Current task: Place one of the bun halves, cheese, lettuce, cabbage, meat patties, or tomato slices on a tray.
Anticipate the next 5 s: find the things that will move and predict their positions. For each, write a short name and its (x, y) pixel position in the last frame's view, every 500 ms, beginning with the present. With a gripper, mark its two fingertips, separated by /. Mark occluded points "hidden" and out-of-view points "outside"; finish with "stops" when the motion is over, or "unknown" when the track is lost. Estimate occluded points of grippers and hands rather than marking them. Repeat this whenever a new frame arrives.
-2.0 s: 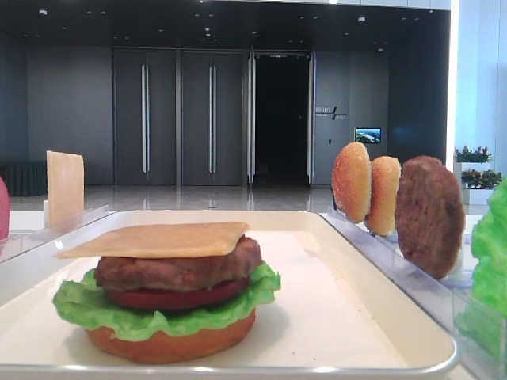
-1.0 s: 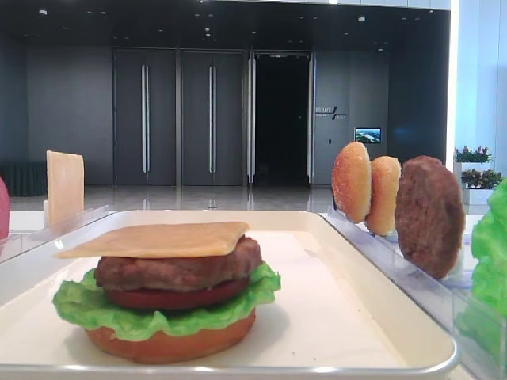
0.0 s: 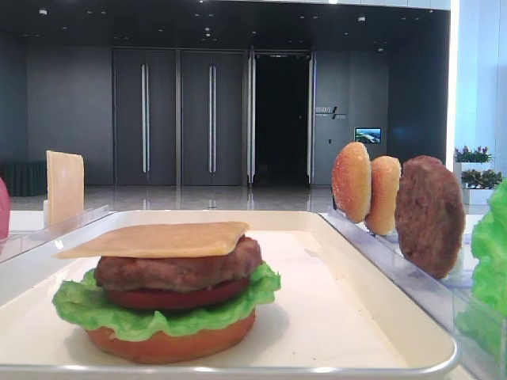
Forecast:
robot's right gripper: outside outside outside outside outside (440, 81)/(476, 82) (352, 66)/(386, 72) (330, 106)/(363, 111) (321, 124)/(352, 130) (326, 143)/(357, 146) (328, 167)/(359, 170)

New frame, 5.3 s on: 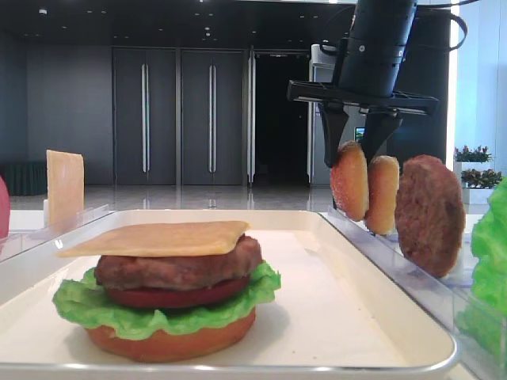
sesame top bun half: (350, 181) (351, 178) (349, 158) (344, 115) (325, 40) (267, 8) (212, 18) (158, 28) (130, 55) (131, 101) (133, 147)
robot's right gripper: (333, 170)/(356, 172) (336, 172)/(357, 173) (329, 146)/(350, 149) (335, 100)/(358, 106) (308, 0)/(331, 12) outside outside outside (106, 18)/(135, 59) (106, 89)/(135, 126) (128, 109)/(153, 145)

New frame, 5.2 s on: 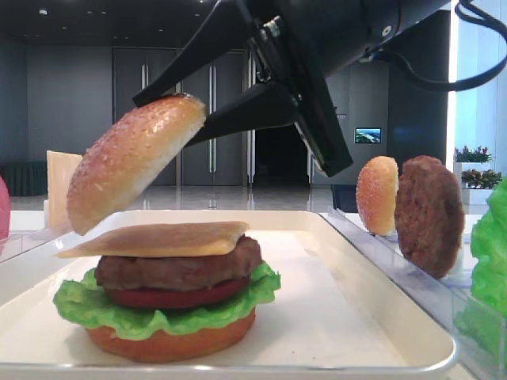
sesame top bun half: (133, 161) (136, 185) (146, 182) (146, 184) (150, 189) (169, 204) (177, 213) stops
robot's right gripper: (125, 114)/(150, 151) (128, 138)/(153, 174) (140, 136)/(164, 171) (140, 136)/(167, 175) (149, 139)/(180, 184) (156, 143)/(203, 204) (205, 136)/(262, 189) (264, 77)/(323, 117) (368, 54)/(434, 73) (465, 63)/outside outside

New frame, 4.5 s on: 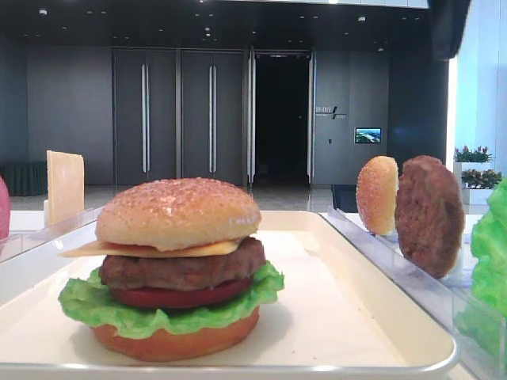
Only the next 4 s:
robot's right gripper: (460, 62)/outside outside outside outside outside outside outside stops

